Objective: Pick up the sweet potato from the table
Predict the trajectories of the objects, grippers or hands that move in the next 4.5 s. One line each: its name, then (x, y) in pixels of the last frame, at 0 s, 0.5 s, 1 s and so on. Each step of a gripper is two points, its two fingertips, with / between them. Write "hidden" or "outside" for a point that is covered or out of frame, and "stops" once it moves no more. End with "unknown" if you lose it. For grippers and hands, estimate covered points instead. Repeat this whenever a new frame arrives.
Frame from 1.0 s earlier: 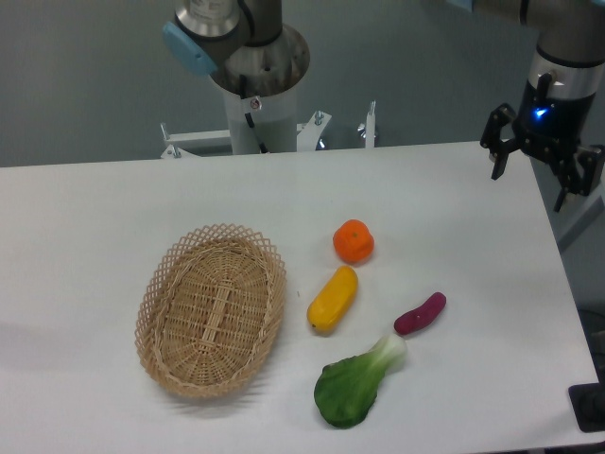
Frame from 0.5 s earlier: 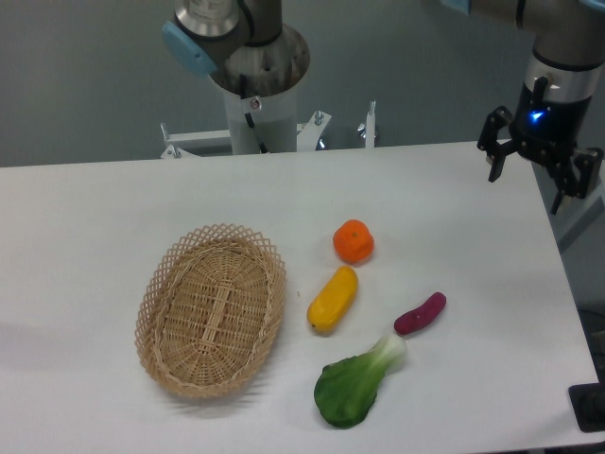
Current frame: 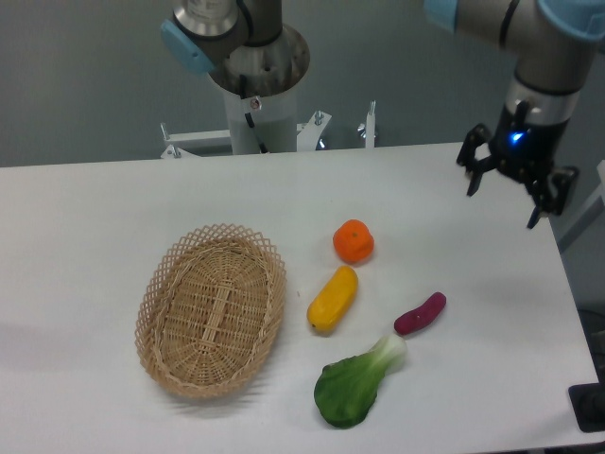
purple sweet potato: (421, 314) (421, 314) (421, 314) (421, 314) (421, 314) (420, 318) (427, 315) (430, 299) (432, 282) (441, 273)
gripper: (532, 218)/(476, 190) (485, 281)/(436, 248) (458, 316)/(416, 283) (452, 325)/(411, 293) (444, 327)/(405, 297) (429, 321)/(418, 312) (436, 320)/(427, 313) (446, 301)/(434, 295) (449, 282)/(434, 277) (457, 279)/(441, 274)

